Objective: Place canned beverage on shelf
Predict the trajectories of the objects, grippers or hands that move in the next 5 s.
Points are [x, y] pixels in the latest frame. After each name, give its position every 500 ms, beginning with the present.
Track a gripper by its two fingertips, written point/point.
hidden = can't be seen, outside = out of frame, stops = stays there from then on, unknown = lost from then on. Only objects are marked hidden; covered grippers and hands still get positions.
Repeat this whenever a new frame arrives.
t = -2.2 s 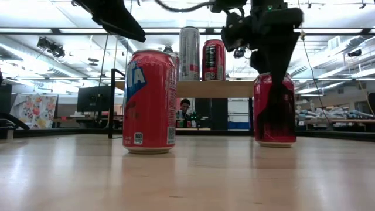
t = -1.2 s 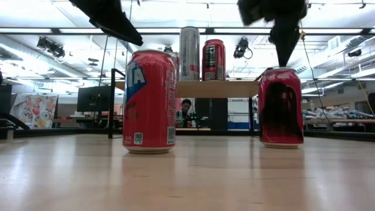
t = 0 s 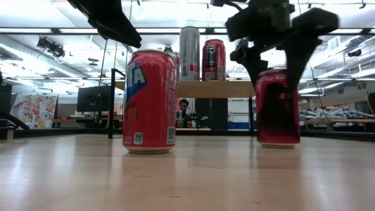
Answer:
red Coca-Cola can with black Star Wars figure: [278, 108] [251, 110] [253, 110] [252, 109] [245, 109] [251, 110] [257, 111] [257, 111] [257, 111] [254, 110] [252, 111]
robot's right gripper: [290, 91]/[260, 95] [256, 90]/[255, 99] [266, 70]/[232, 77] [270, 93]/[235, 94] [238, 92]/[240, 99] [248, 83]/[227, 88] [267, 98]/[235, 97] [246, 91]/[232, 92] [273, 91]/[236, 90] [268, 100]/[245, 102] [262, 98]/[249, 102]

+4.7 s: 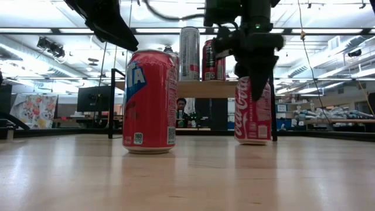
red Coca-Cola can with black Star Wars figure: [253, 110] [252, 111] [250, 110] [251, 90] [247, 55] [240, 57] [243, 64] [241, 67] stops
robot's right gripper: [257, 100]/[250, 104] [263, 96]/[242, 99] [254, 96]/[240, 99] [255, 76]/[244, 82] [248, 40]/[242, 48] [240, 45]/[237, 52] [243, 57]/[243, 61] [241, 60]/[240, 64] [237, 59]/[237, 64] [238, 63]/[238, 67] [238, 64]/[237, 66]

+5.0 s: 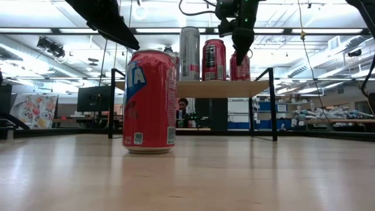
robot's right gripper: [238, 64]/[237, 66] [229, 45]/[229, 45] [230, 30]/[230, 33] outside/[251, 17] outside/[343, 46] outside outside outside outside outside outside

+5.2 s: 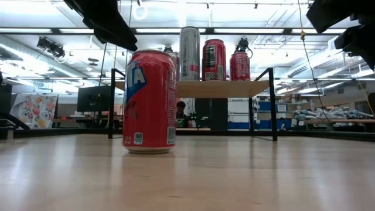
red Coca-Cola Original Taste can: hidden hidden [374, 101] [374, 101] [374, 101] [374, 99] [374, 99] [374, 101] [373, 102] [374, 101] [365, 95]
robot's right gripper: outside outside outside/[373, 81] [365, 55]/[371, 60] outside outside outside/[368, 73] outside/[354, 77] outside/[374, 75] outside outside

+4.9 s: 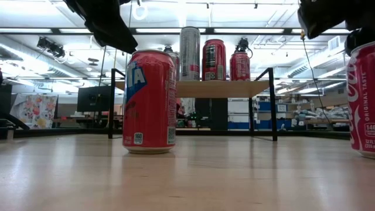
red Coca-Cola Original Taste can: [374, 100] [325, 75] [276, 51] [253, 45] [248, 51] [242, 57] [240, 60] [239, 61] stops
robot's left gripper: [137, 52]/[137, 45] [140, 46]/[140, 40] [144, 42]/[144, 36] [146, 44]/[147, 38] [146, 44]/[147, 38] [145, 45]/[146, 40] [145, 45]/[146, 40] [144, 47]/[144, 42] [145, 45]/[146, 40] stops
robot's right gripper: outside [319, 77]/[313, 85] [267, 38]/[264, 50] [253, 38]/[250, 46] [249, 47]/[247, 53] [248, 50]/[245, 57] [251, 55]/[248, 59] [251, 58]/[249, 54] [255, 39]/[256, 37] [234, 28]/[231, 31] [228, 44]/[225, 46]

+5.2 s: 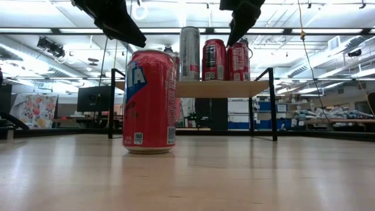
robot's left gripper: [145, 45]/[146, 40] [145, 45]/[146, 40] [145, 45]/[145, 40] [145, 46]/[146, 40] [145, 45]/[146, 39] [145, 45]/[146, 39] [145, 45]/[146, 39] [143, 44]/[136, 31] [142, 38]/[136, 24] [132, 48]/[126, 32] [129, 69]/[123, 58]
robot's right gripper: [229, 45]/[227, 48] [238, 47]/[234, 51] [242, 49]/[238, 51] [245, 45]/[239, 44] [242, 44]/[238, 44] [244, 45]/[239, 47] [243, 37]/[237, 37] [232, 8]/[229, 16] [227, 8]/[222, 20] outside/[194, 20] [181, 61]/[190, 65]

